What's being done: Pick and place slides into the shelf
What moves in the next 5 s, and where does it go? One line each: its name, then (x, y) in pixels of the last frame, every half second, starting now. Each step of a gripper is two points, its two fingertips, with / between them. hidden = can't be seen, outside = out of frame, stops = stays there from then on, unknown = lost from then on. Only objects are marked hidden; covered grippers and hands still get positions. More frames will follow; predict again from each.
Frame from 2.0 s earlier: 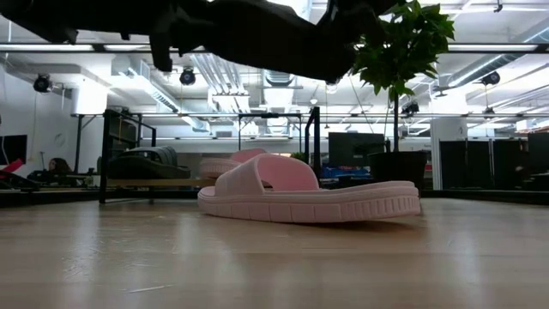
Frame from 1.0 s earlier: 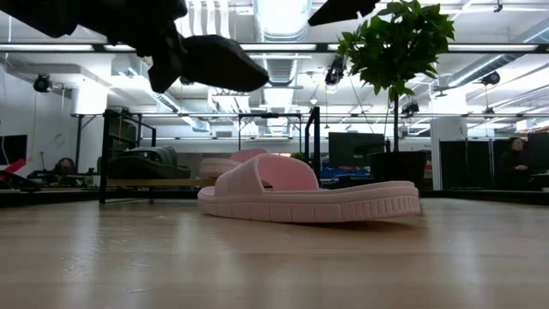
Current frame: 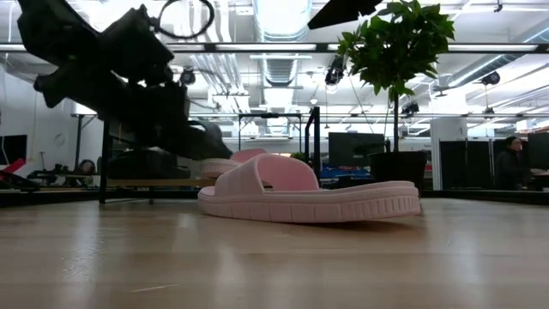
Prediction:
black slide sandal: (187, 142) (180, 156) (185, 160) (188, 160) (190, 160) (190, 160) (190, 160) (190, 160) (190, 160) (194, 160) (196, 160)
pink slide sandal: (242, 166) (243, 166) (248, 166) (248, 166) (248, 166) (248, 166) (248, 166) (248, 166) (248, 166) (250, 167) (253, 166)
robot's left gripper: (179, 133)/(179, 134) (178, 150)/(178, 152) (189, 155)/(188, 158) (194, 139)/(193, 152) (197, 77)/(194, 76) (183, 28)/(179, 19) (167, 10)/outside (163, 14)/(158, 4) stops
robot's right gripper: (309, 27)/(313, 25) (310, 28)/(314, 26) (311, 30)/(315, 28) (311, 30)/(315, 29) (302, 9)/(304, 16) (277, 63)/(279, 61) (229, 136)/(231, 123) (228, 167)/(230, 152) (231, 168)/(232, 156) (237, 168)/(237, 168) (245, 165)/(245, 165)

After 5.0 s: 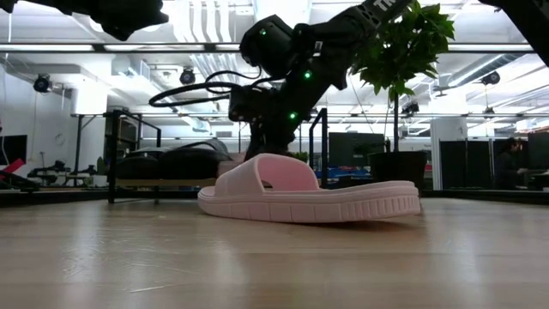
robot's left gripper: (163, 14)/(158, 4) (163, 14)/(158, 4) (163, 14)/(158, 4) (163, 15)/(158, 4) (163, 15)/(158, 4) (163, 14)/(158, 4) (151, 18)/(145, 7) (146, 20)/(139, 10) stops
robot's right gripper: (245, 165)/(245, 165) (254, 149)/(254, 148) (247, 151)/(247, 150) (255, 150)/(255, 150) (265, 159)/(262, 154) (246, 117)/(246, 109) (238, 102)/(241, 98) (256, 144)/(257, 136) (268, 157)/(268, 149) (264, 148)/(264, 148) (253, 140)/(253, 139)

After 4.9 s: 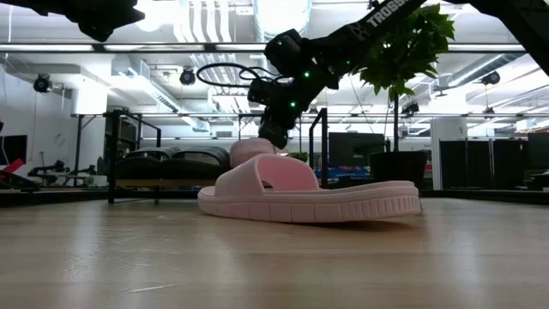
robot's right gripper: (255, 142)/(255, 142) (252, 138)/(252, 138) (256, 144)/(256, 143) (248, 144)/(252, 140) (261, 147)/(262, 140) (263, 152)/(264, 148) (258, 147)/(258, 147) (255, 150)/(258, 144) (258, 114)/(261, 109) (282, 108)/(273, 98) (295, 150)/(287, 138)

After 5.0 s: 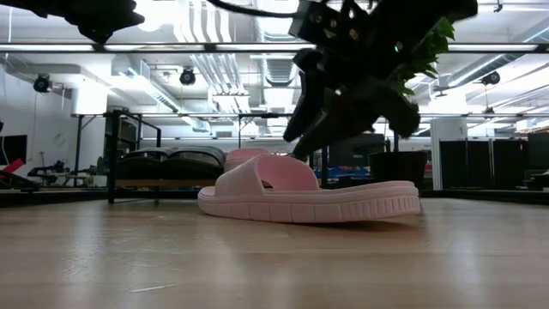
pink slide sandal: (305, 192) (305, 192) (297, 182) (293, 165) (292, 144) (292, 124) (292, 130) (292, 134) (293, 135) (293, 135) (289, 140)
robot's right gripper: (295, 150)/(287, 138) (288, 163)/(281, 149) (283, 162)/(282, 161) (257, 90)/(257, 90) (275, 70)/(275, 70) (296, 106)/(296, 106) (299, 125)/(299, 125) (289, 119)/(289, 119) (298, 120)/(298, 120) (299, 125)/(299, 125) (292, 124)/(292, 124)

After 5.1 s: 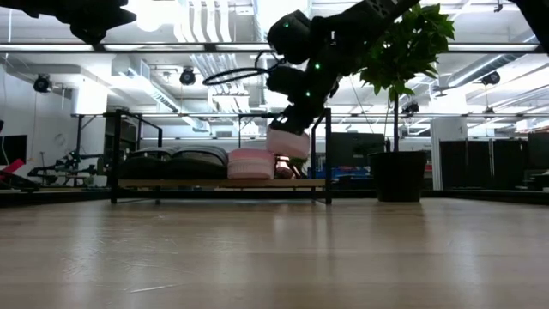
black slide sandal: (196, 163) (197, 163) (197, 163) (199, 163) (202, 163) (206, 162) (208, 162) stops
pink slide sandal: (251, 164) (252, 164) (252, 164) (253, 164) (256, 163) (259, 163) stops
pink slide sandal: (288, 142) (289, 139) (295, 138) (301, 139) (302, 144) (306, 149) (306, 151) (308, 153) (310, 159) stops
wooden shelf with black metal frame: (221, 163) (222, 163) (222, 163) (223, 163) (226, 163) (229, 163) stops
robot's right gripper: (293, 127)/(293, 127) (297, 122)/(297, 122) (299, 116)/(299, 116) (304, 122)/(304, 122) (306, 132)/(306, 132) (308, 131)/(308, 131) (306, 137)/(306, 137) (308, 141)/(308, 140) (302, 137)/(305, 129) (298, 133)/(302, 124) (265, 109)/(271, 105)

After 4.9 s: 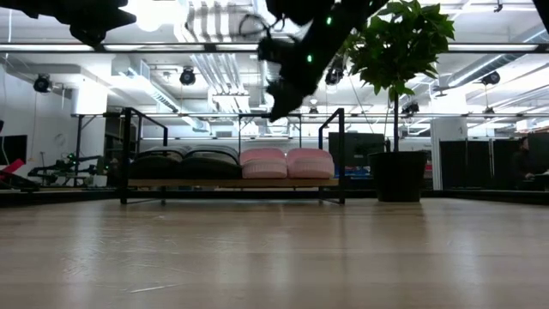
robot's left gripper: (137, 24)/(130, 12) (134, 19)/(126, 5) (121, 27)/(120, 26) (118, 48)/(118, 48) (127, 69)/(127, 69) (129, 72)/(129, 72) (130, 76)/(130, 76) (131, 78)/(131, 78) (131, 79)/(131, 79) (133, 83)/(133, 83) (131, 85)/(131, 85)
robot's right gripper: (273, 120)/(279, 114) (281, 43)/(282, 44) (328, 57)/(328, 57) (330, 66)/(330, 66) (335, 58)/(335, 58) (356, 87)/(356, 88) (365, 79)/(365, 79) (389, 87)/(389, 87) (411, 87)/(410, 87) (417, 80)/(416, 80) (430, 75)/(429, 75)

